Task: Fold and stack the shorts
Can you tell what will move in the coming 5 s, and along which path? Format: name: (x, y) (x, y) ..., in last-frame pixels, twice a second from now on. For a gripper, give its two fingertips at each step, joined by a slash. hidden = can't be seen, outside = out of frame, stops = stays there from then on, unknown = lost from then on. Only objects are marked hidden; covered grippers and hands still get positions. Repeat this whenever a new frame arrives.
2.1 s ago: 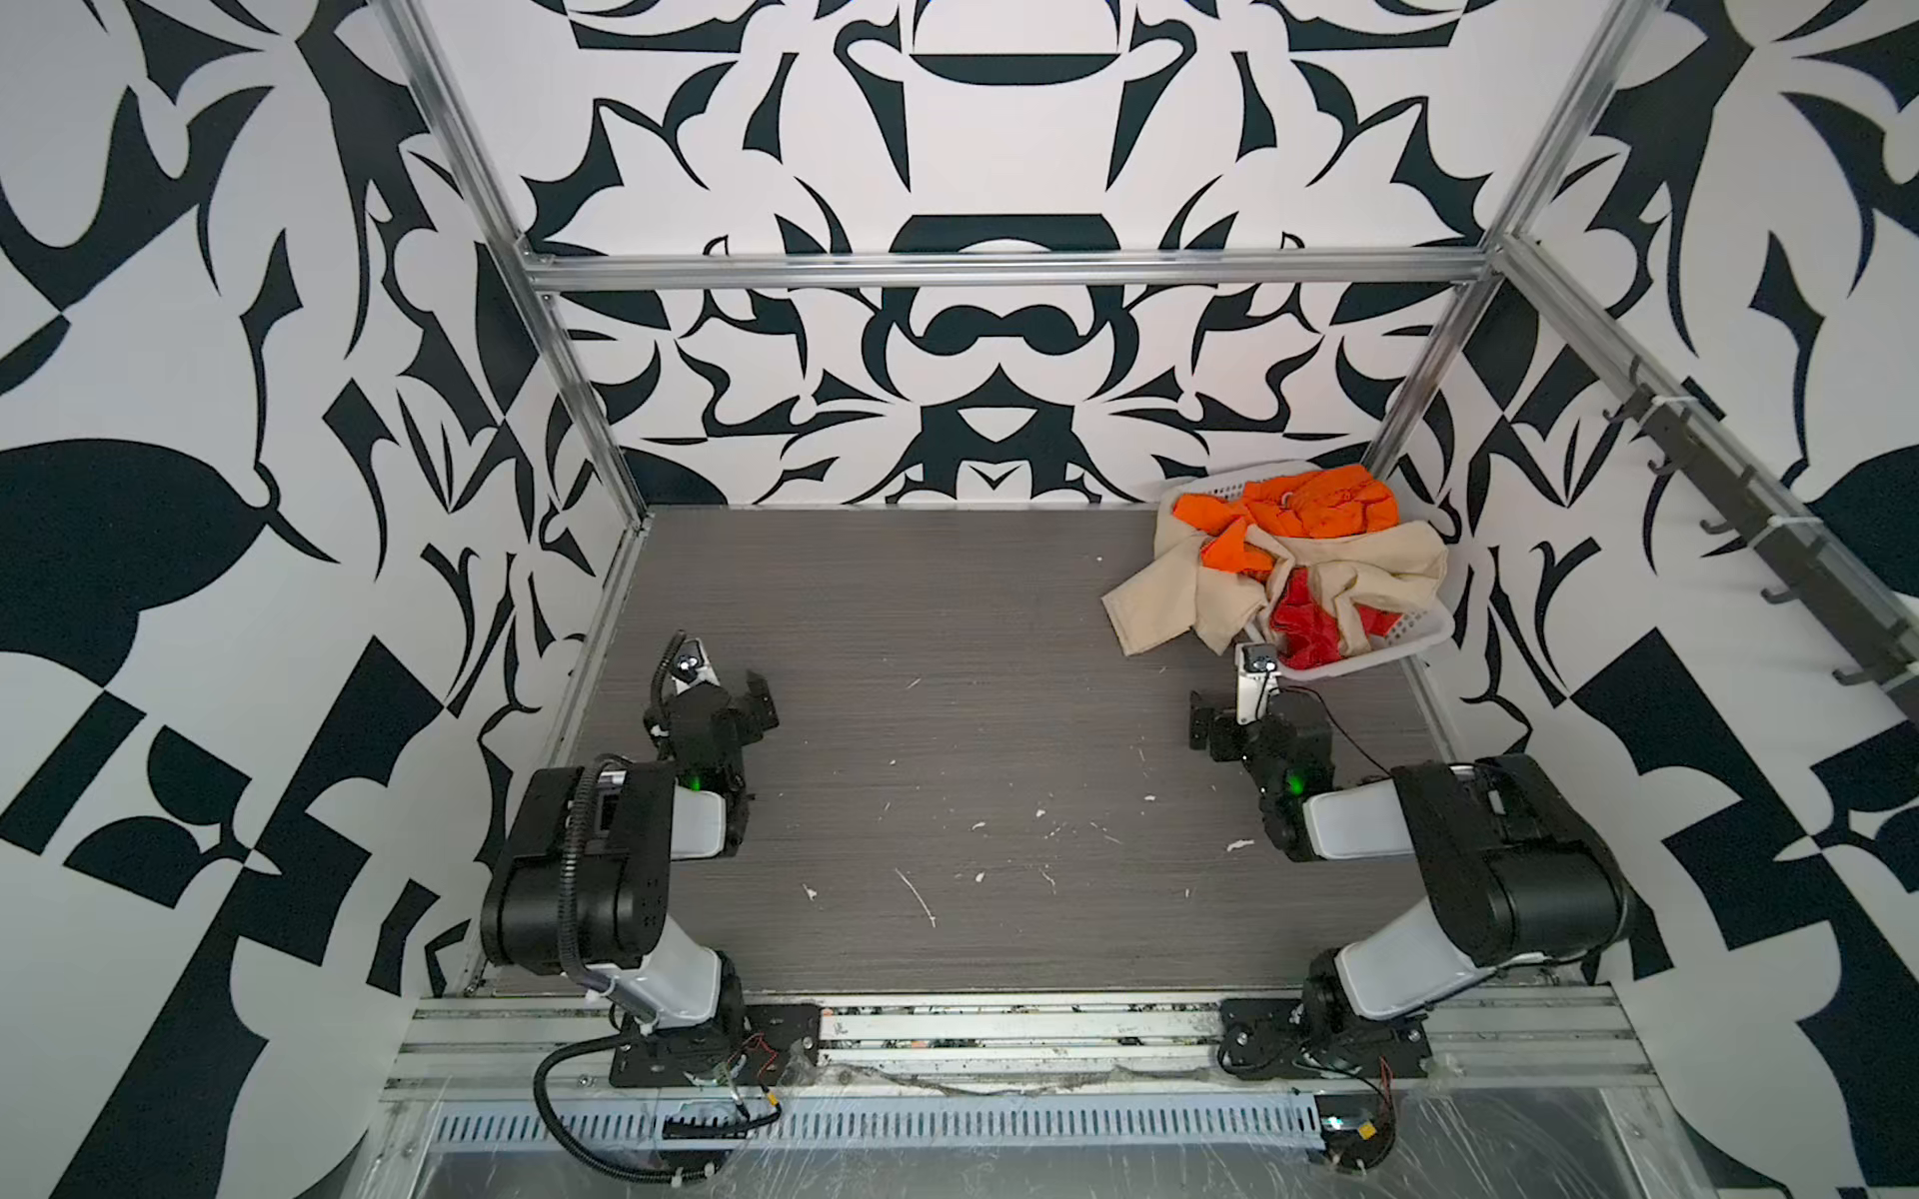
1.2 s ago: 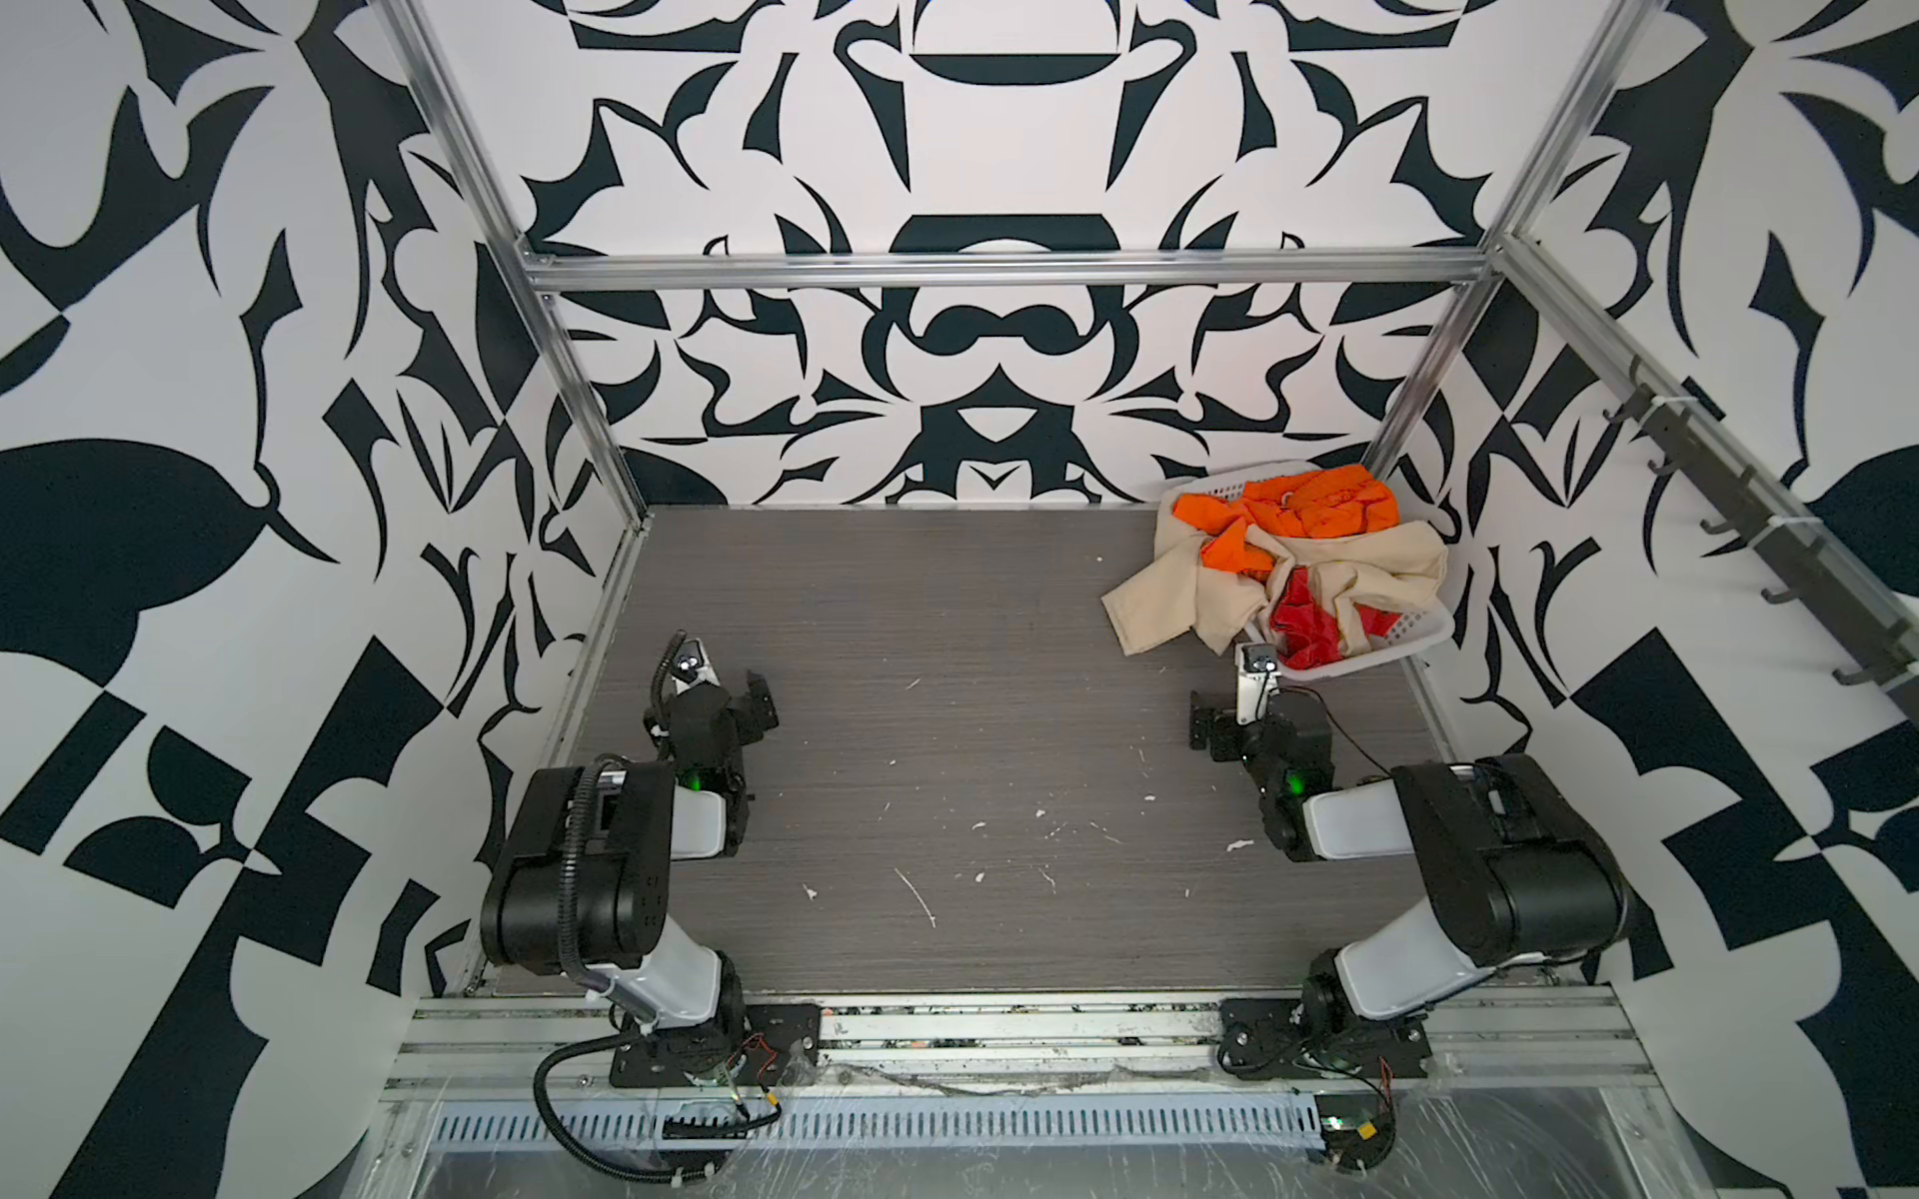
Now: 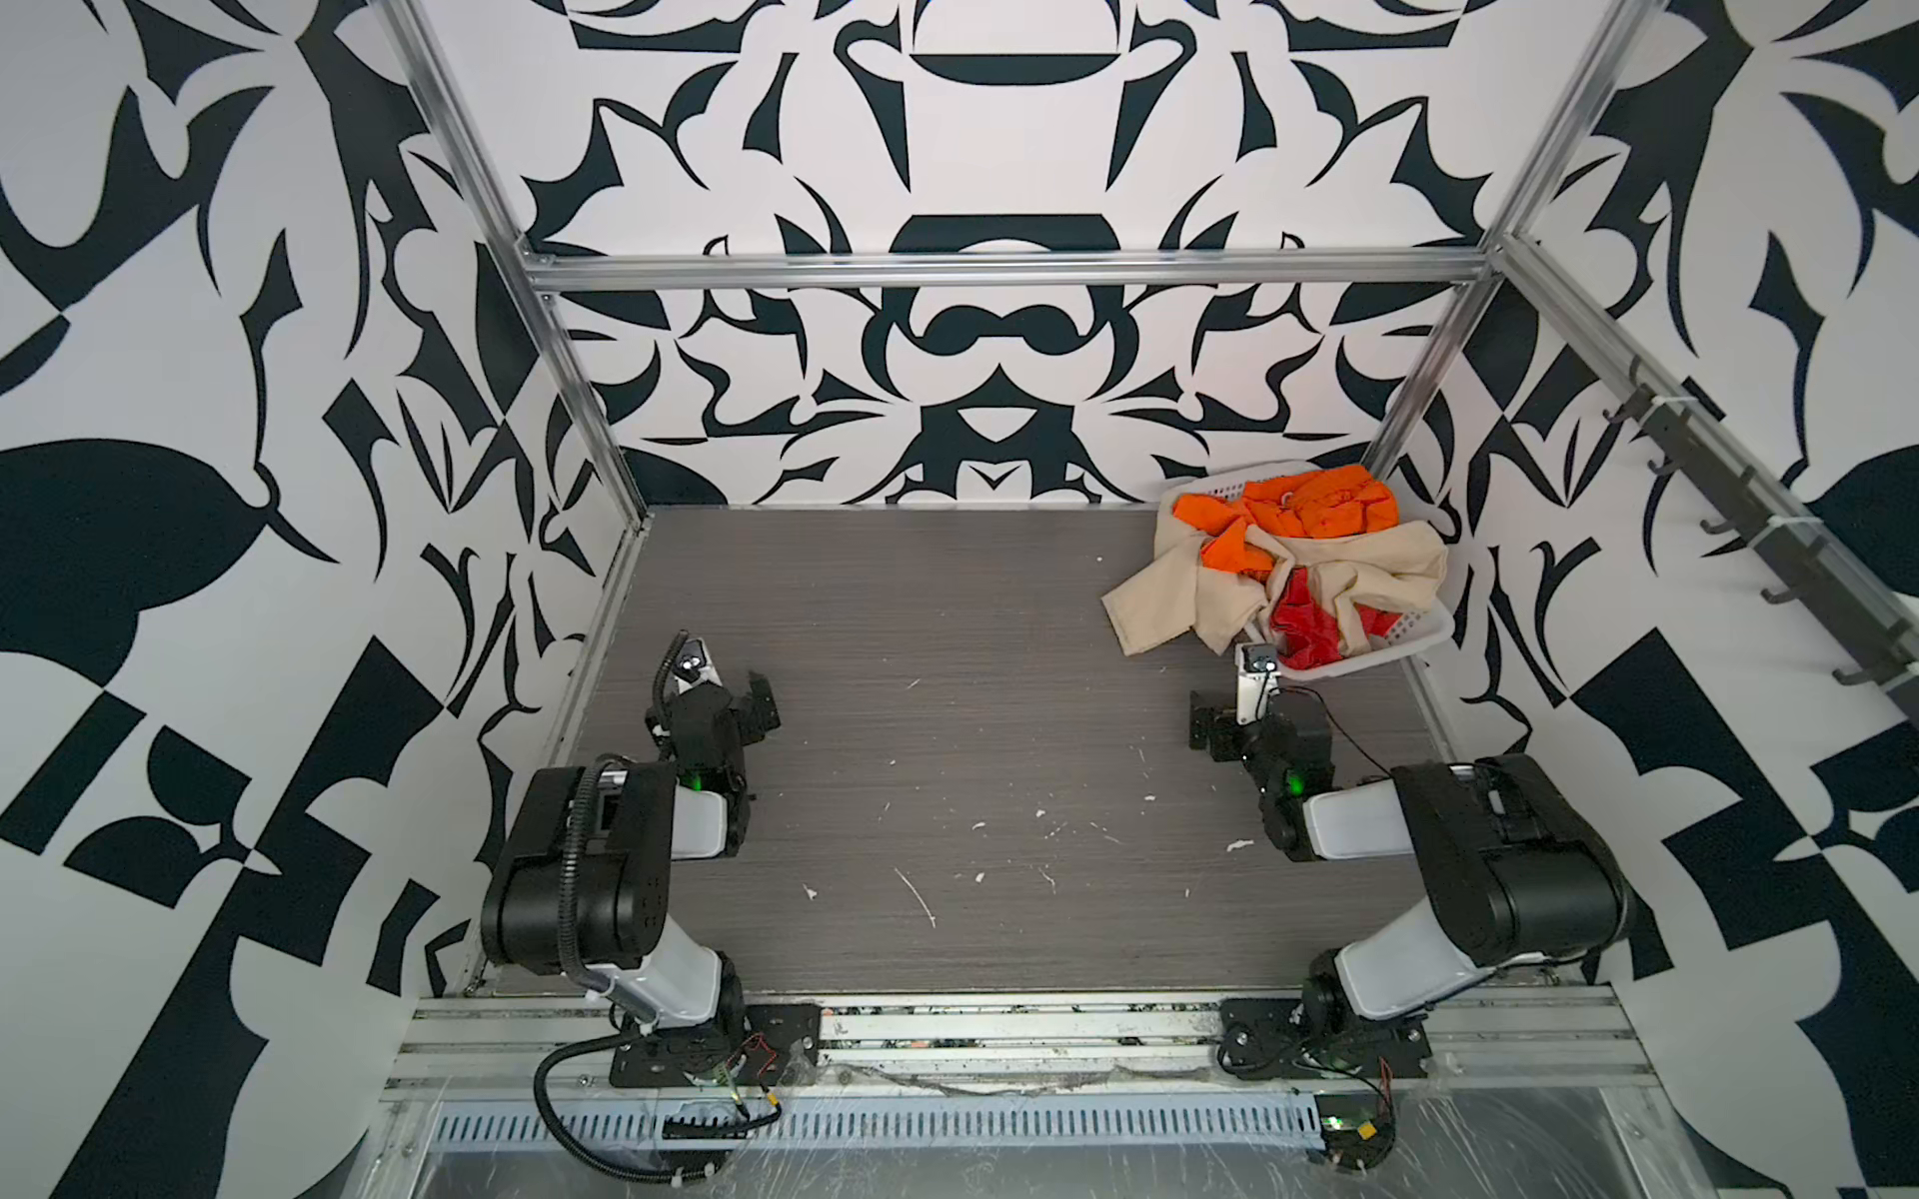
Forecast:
orange shorts: (1283, 513) (1283, 513) (1283, 511) (1281, 506) (1282, 505) (1262, 522) (1237, 526) (1230, 527) (1205, 519) (1213, 523) (1223, 543)
beige shorts: (1265, 582) (1265, 582) (1265, 580) (1262, 576) (1260, 576) (1227, 580) (1211, 591) (1211, 591) (1253, 537) (1255, 526) (1244, 561)
red shorts: (1319, 620) (1320, 620) (1323, 619) (1325, 623) (1322, 624) (1268, 638) (1248, 635) (1250, 630) (1247, 611) (1240, 642) (1235, 650)
white plastic basket: (1307, 573) (1307, 572) (1309, 569) (1313, 567) (1311, 568) (1278, 583) stops
robot's left gripper: (674, 697)/(746, 675) (675, 696)/(747, 675) (718, 580)/(783, 563) (823, 593)/(878, 579) (831, 604)/(885, 590) (834, 605)/(887, 589) (829, 608)/(884, 593) stops
robot's right gripper: (1194, 695)/(1266, 690) (1194, 695)/(1266, 690) (1201, 644)/(1276, 640) (1243, 541)/(1322, 559) (1241, 612)/(1303, 643) (1147, 630)/(1204, 652) (1226, 524)/(1307, 538) (1279, 597)/(1291, 600) (1318, 490)/(1320, 490) (1366, 408)/(1368, 408) (1317, 512)/(1319, 513)

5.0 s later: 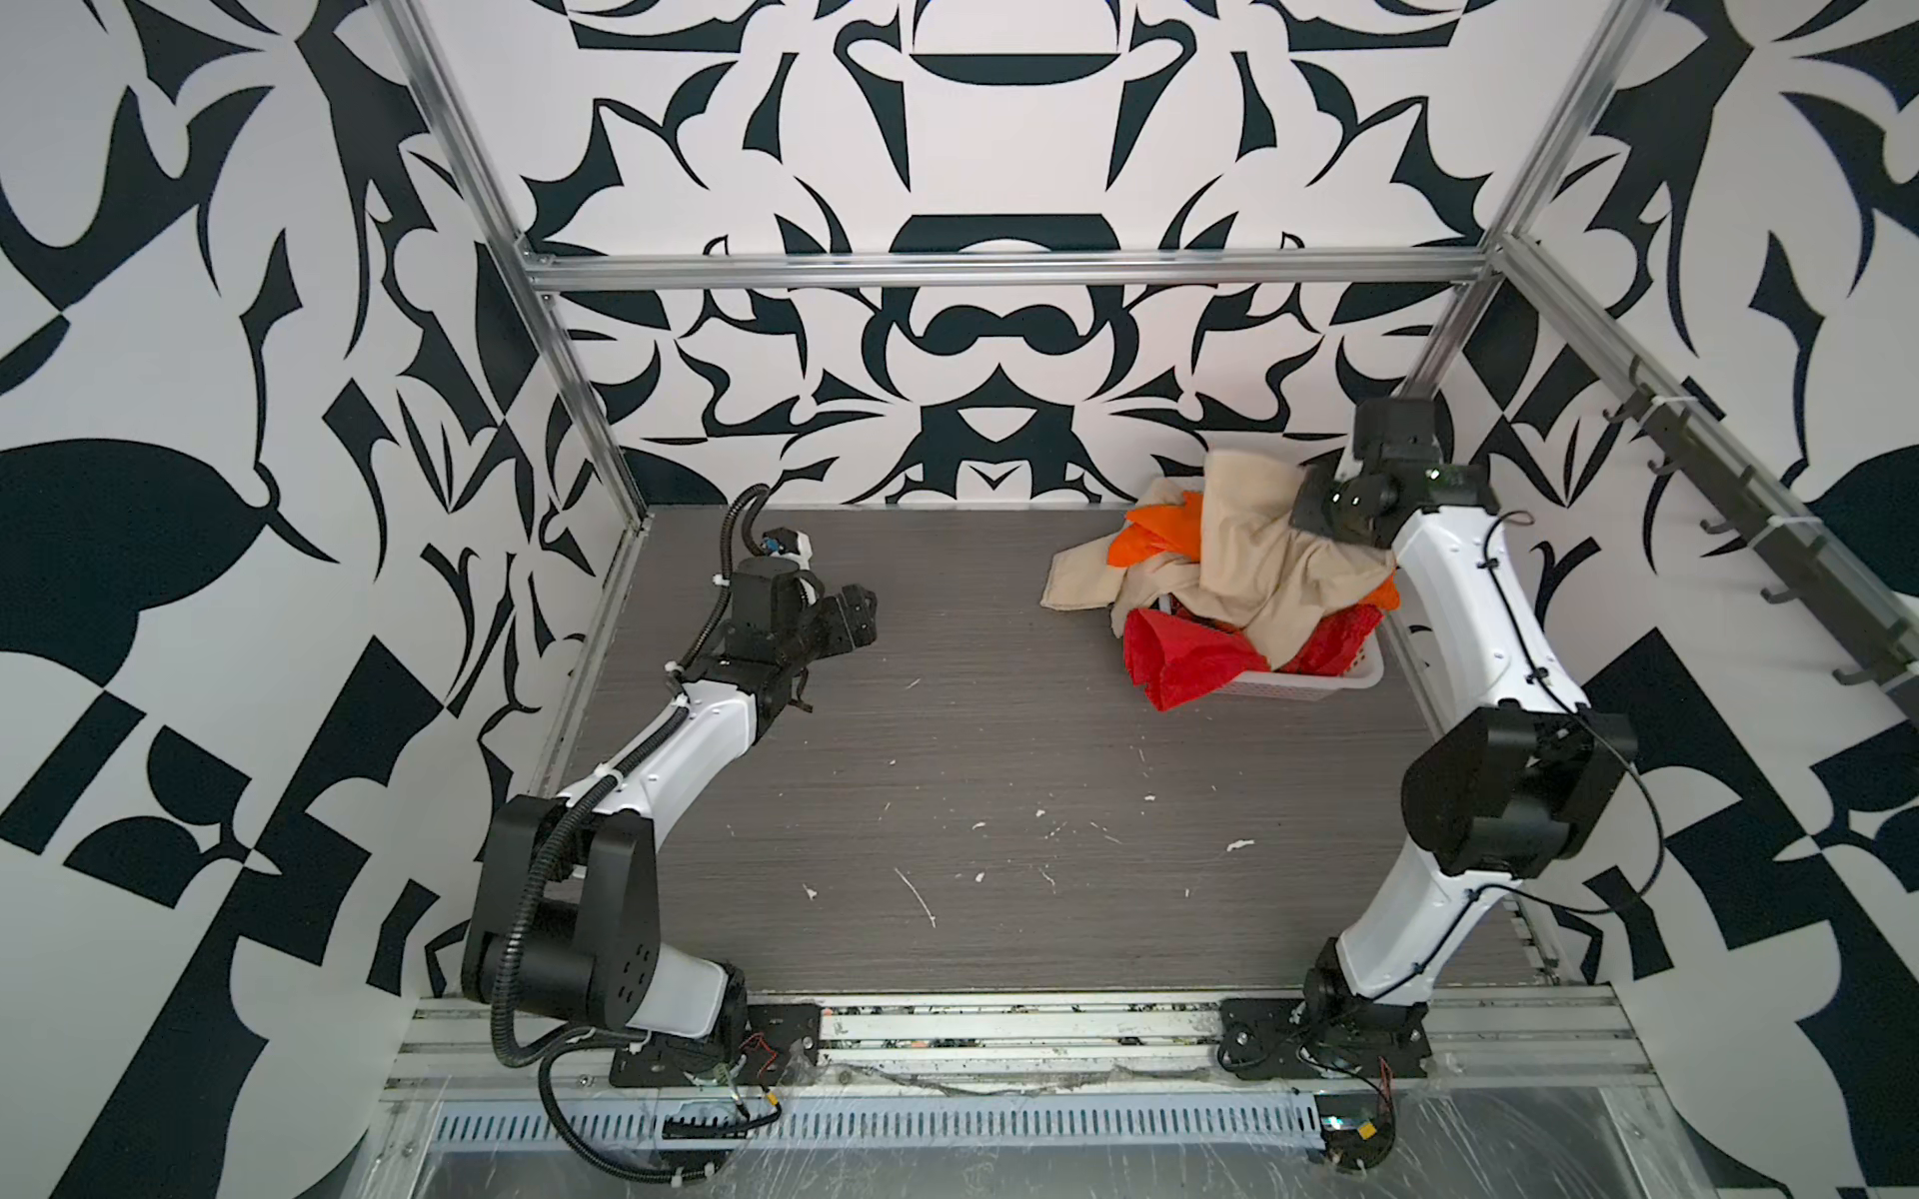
orange shorts: (1223, 543) (1235, 528) (1239, 519) (1248, 502) (1258, 438) (1065, 498) (903, 800) (903, 803) (903, 803) (903, 803) (911, 782)
beige shorts: (1244, 561) (1250, 576) (1253, 585) (1256, 586) (1264, 594) (1258, 608) (1253, 605) (1256, 600) (1307, 588) stops
red shorts: (1235, 650) (1228, 650) (1223, 650) (1223, 650) (1225, 647) (1228, 635) (1223, 635) (1238, 635) (1299, 619) stops
white plastic basket: (1265, 591) (1265, 591) (1265, 591) (1265, 591) (1265, 591) (1265, 591) (1265, 591) (1270, 586) (1312, 573) stops
robot's left gripper: (817, 612)/(873, 598) (817, 613)/(873, 599) (816, 613)/(873, 599) (814, 615)/(871, 600) (806, 604)/(865, 590) (785, 591)/(847, 575) (693, 611)/(766, 581) (725, 639)/(792, 611) (782, 659)/(841, 633) (790, 758)/(842, 722) (809, 725)/(843, 699)
robot's right gripper: (1317, 512)/(1319, 513) (1283, 491)/(1337, 506) (1285, 473)/(1359, 491) (1301, 473)/(1303, 474) (1347, 286)/(1348, 287) (1054, 313)/(1056, 312) (959, 518)/(1007, 504) (1088, 622)/(1136, 618) (1168, 588)/(1217, 597) (939, 606)/(1000, 588) (951, 635)/(967, 630)

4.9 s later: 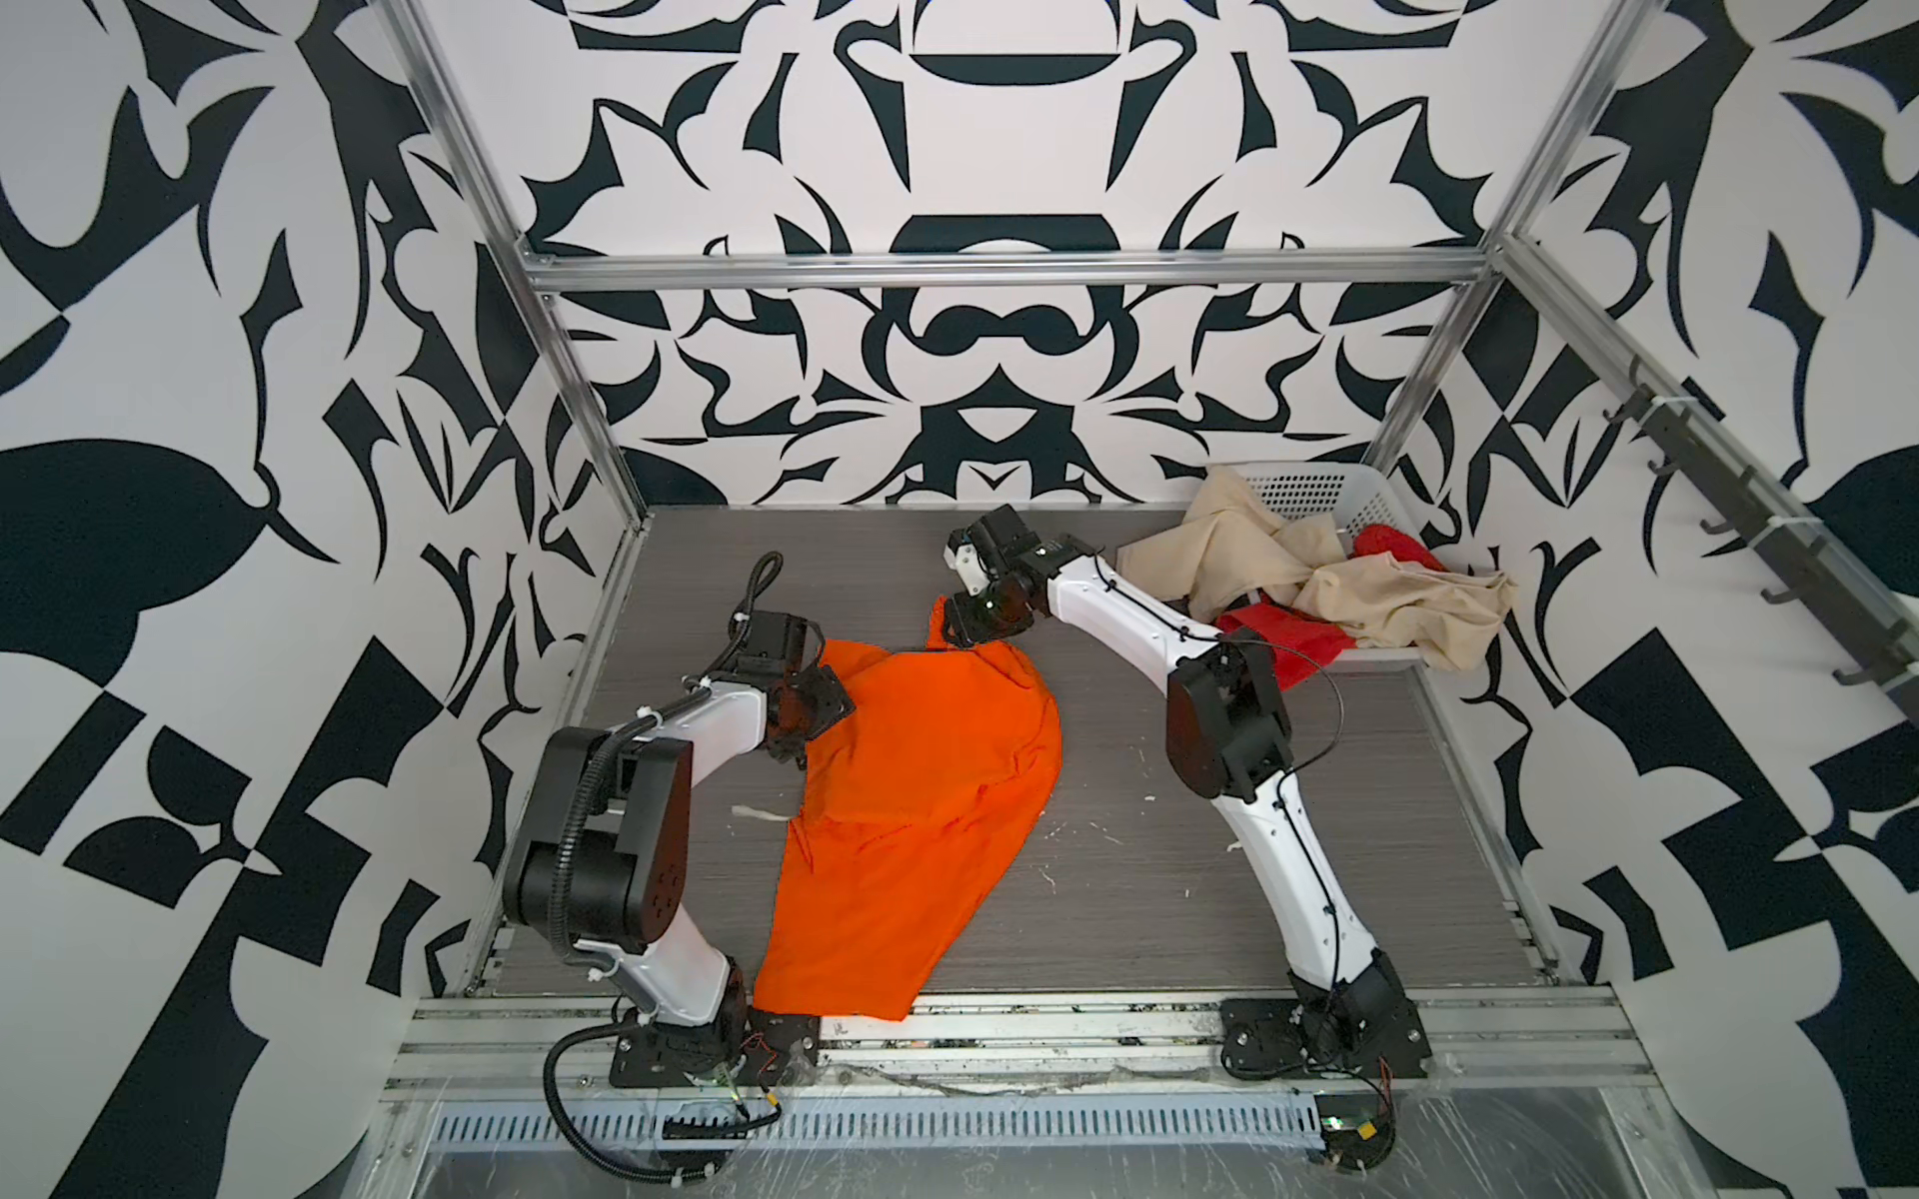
orange shorts: (903, 803) (944, 695) (972, 633) (977, 652) (974, 698) (974, 698) (974, 698) (982, 696) (1017, 692) (1033, 719) (1043, 737)
robot's left gripper: (803, 733)/(844, 702) (826, 707)/(827, 706) (776, 545)/(778, 545) (760, 706)/(797, 689) (795, 709)/(832, 687) (802, 706)/(838, 683) (790, 705)/(825, 681) (800, 679)/(835, 658) (806, 669)/(842, 651) (856, 728)/(893, 711) (880, 711)/(909, 694)
robot's right gripper: (943, 636)/(973, 627) (977, 565)/(978, 565) (1021, 365)/(1022, 365) (1061, 648)/(1098, 651) (1056, 642)/(1120, 639) (976, 697)/(1022, 642) (988, 708)/(1011, 653) (1020, 672)/(1022, 669) (1156, 669)/(1157, 668) (1212, 780)/(1213, 781) (1198, 787)/(1199, 788)

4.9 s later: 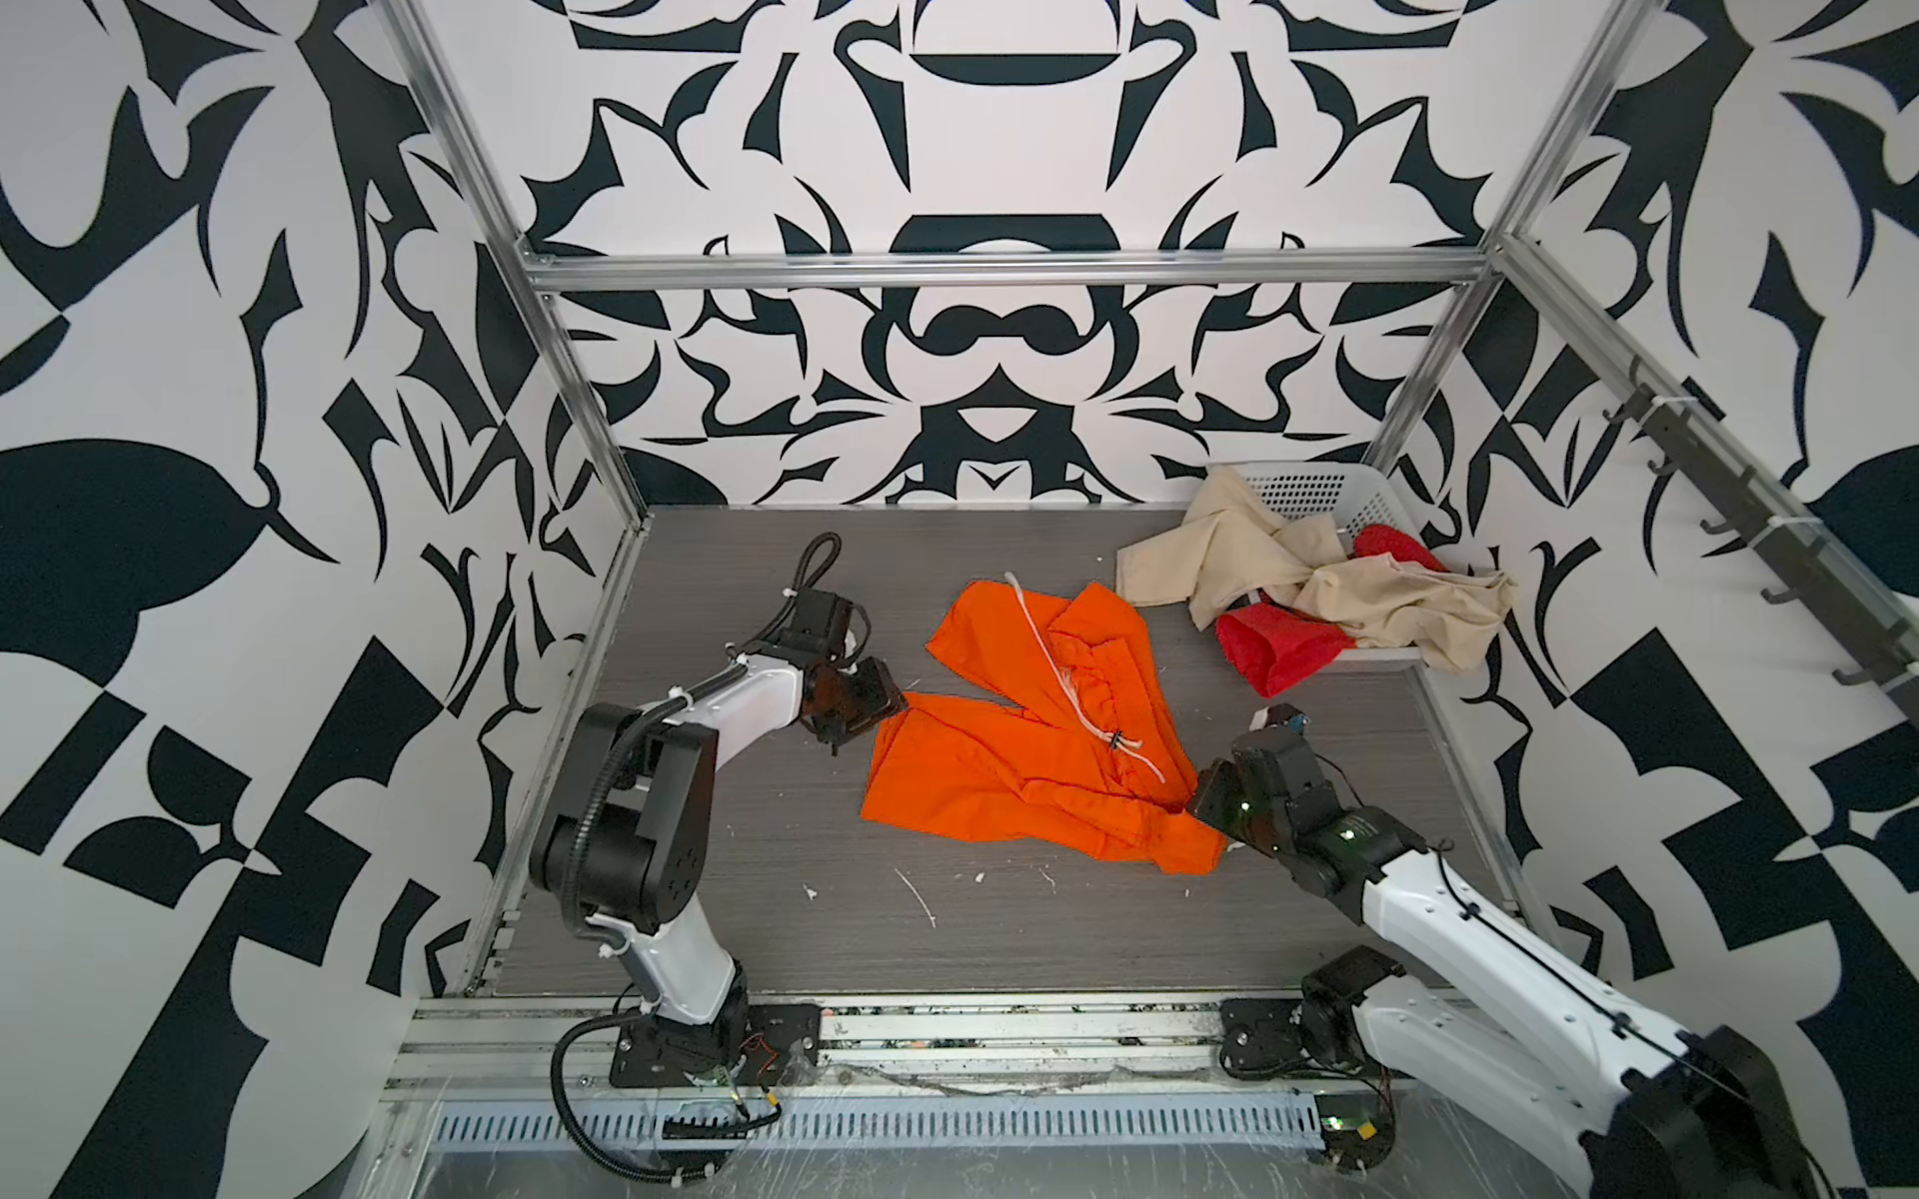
orange shorts: (1043, 737) (1043, 737) (1034, 714) (1010, 653) (988, 624) (955, 573) (934, 618) (954, 686) stops
robot's left gripper: (874, 723)/(906, 704) (888, 705)/(912, 692) (900, 694)/(902, 693) (795, 591)/(796, 591) (776, 554)/(777, 553) (764, 432)/(766, 431) (769, 527)/(770, 527) (846, 571)/(852, 568) (811, 603)/(842, 591) (817, 774)/(841, 755) (829, 768)/(849, 746)
robot's right gripper: (1202, 787)/(1204, 788) (1195, 784)/(1196, 784) (1203, 764)/(1204, 764) (1245, 576)/(1246, 576) (1190, 542)/(1192, 543) (1117, 455)/(1118, 455) (1086, 626)/(1087, 626) (1118, 664)/(1120, 664) (1134, 673)/(1136, 674) stops

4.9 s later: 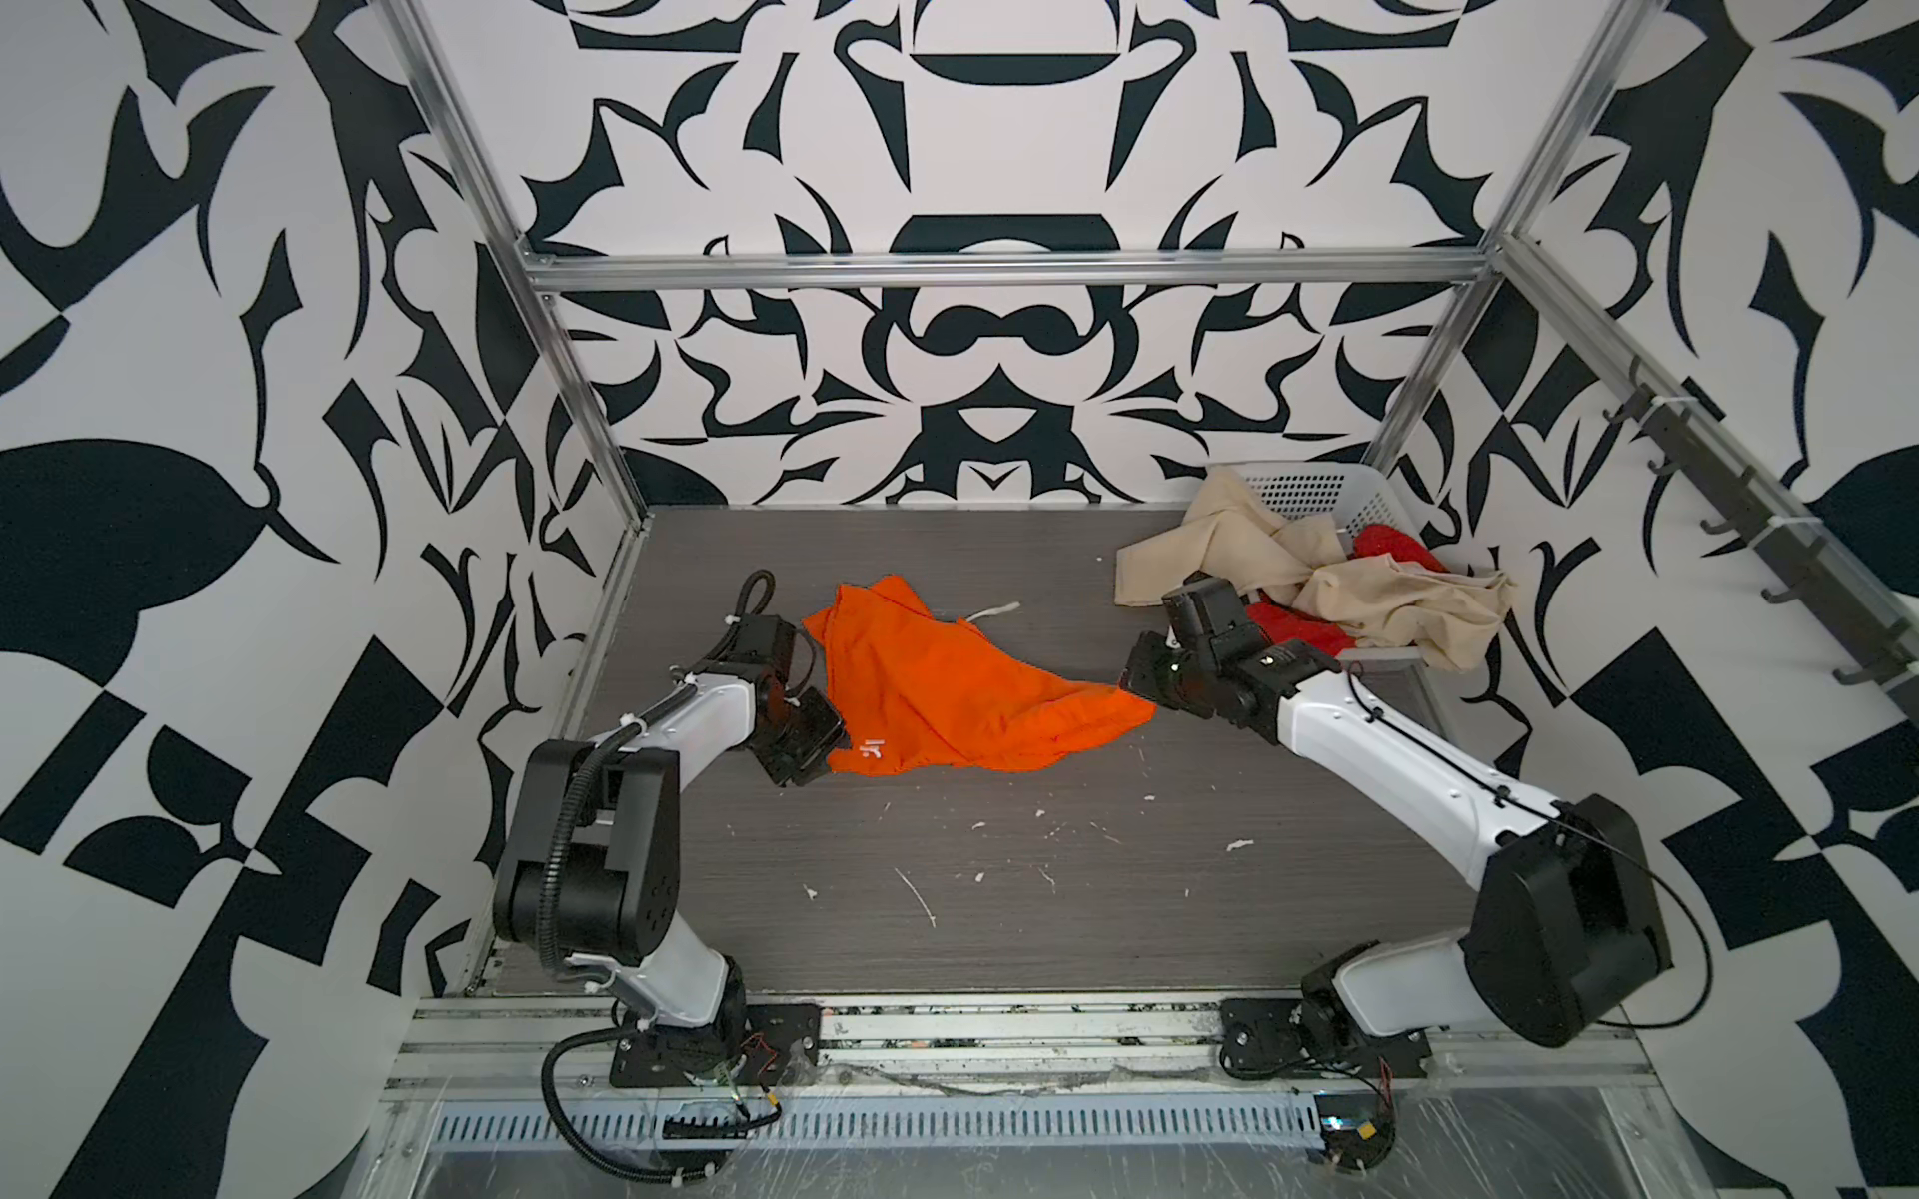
orange shorts: (950, 686) (950, 686) (969, 656) (993, 614) (964, 553) (939, 528) (983, 665) (1009, 730) (1019, 755) stops
robot's left gripper: (828, 767)/(848, 746) (837, 766)/(838, 766) (788, 610)/(789, 609) (685, 500)/(686, 499) (725, 441)/(727, 441) (647, 412)/(648, 412) (774, 751)/(775, 751) (777, 835)/(805, 810) (820, 765)/(847, 744) (836, 803)/(864, 780) (785, 803)/(805, 771)
robot's right gripper: (1135, 671)/(1137, 672) (1136, 672)/(1137, 673) (1165, 547)/(1167, 547) (1232, 446)/(1234, 446) (1145, 400)/(1147, 400) (1138, 377)/(1139, 378) (1158, 704)/(1160, 704) (1219, 772)/(1250, 806) (1166, 756)/(1201, 778) (1150, 802)/(1189, 819) (976, 759)/(1017, 733)

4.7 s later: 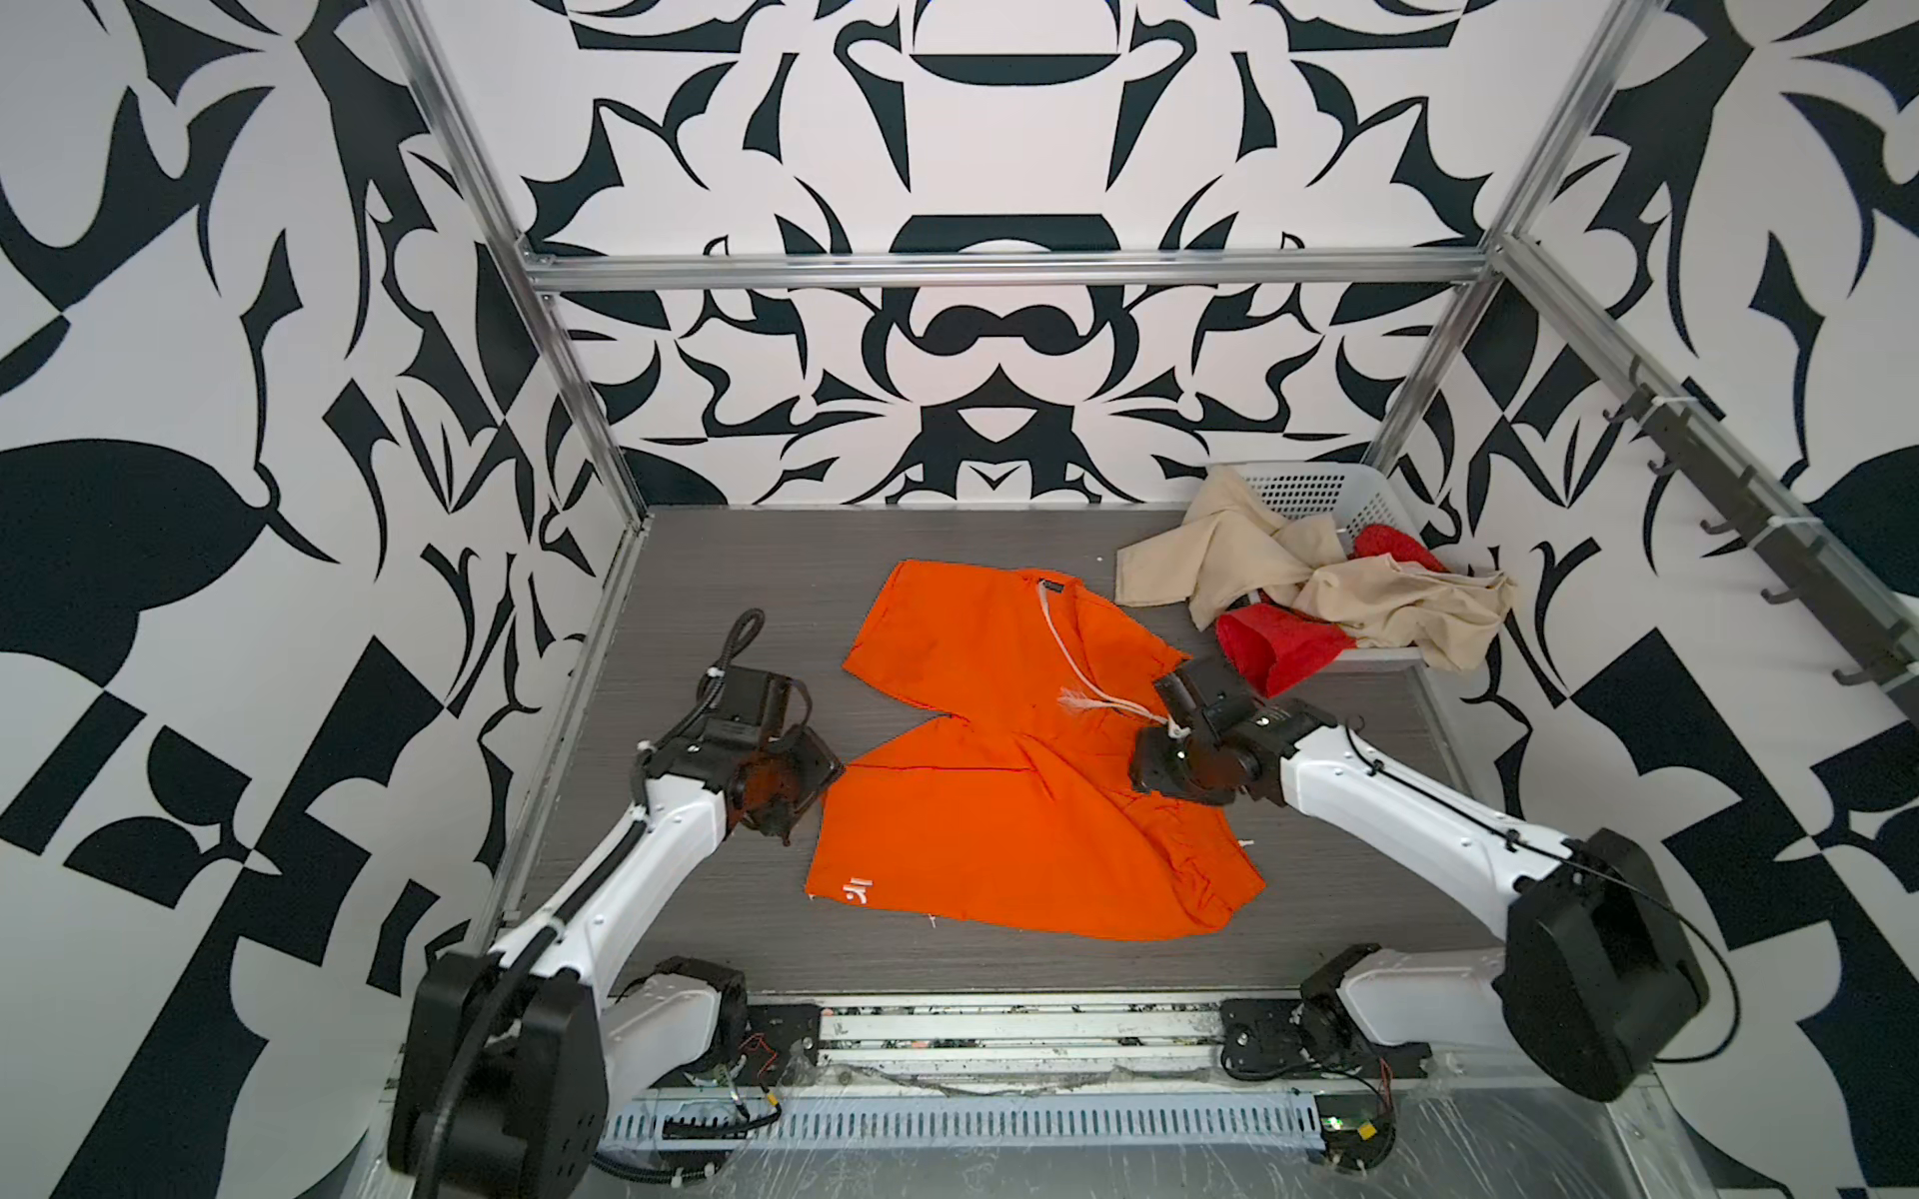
orange shorts: (1028, 758) (1023, 760) (1018, 762) (1013, 764) (1007, 762) (1004, 761) (980, 758) (980, 758) (972, 767) stops
robot's left gripper: (808, 798)/(838, 766) (800, 806)/(820, 776) (823, 777)/(825, 774) (809, 701)/(809, 700) (783, 689)/(807, 667) (860, 755)/(880, 739) (796, 784)/(812, 762) (824, 625)/(845, 606) (851, 655)/(860, 647) (798, 703)/(817, 687) (851, 600)/(871, 586)
robot's right gripper: (1127, 771)/(1171, 779) (929, 804)/(954, 764) (881, 804)/(892, 762) (890, 842)/(891, 817) (898, 821)/(914, 779) (1068, 731)/(1106, 730) (1039, 770)/(1079, 766) (988, 614)/(1029, 612) (940, 590)/(975, 587) (944, 612)/(979, 609) (990, 649)/(1029, 647)

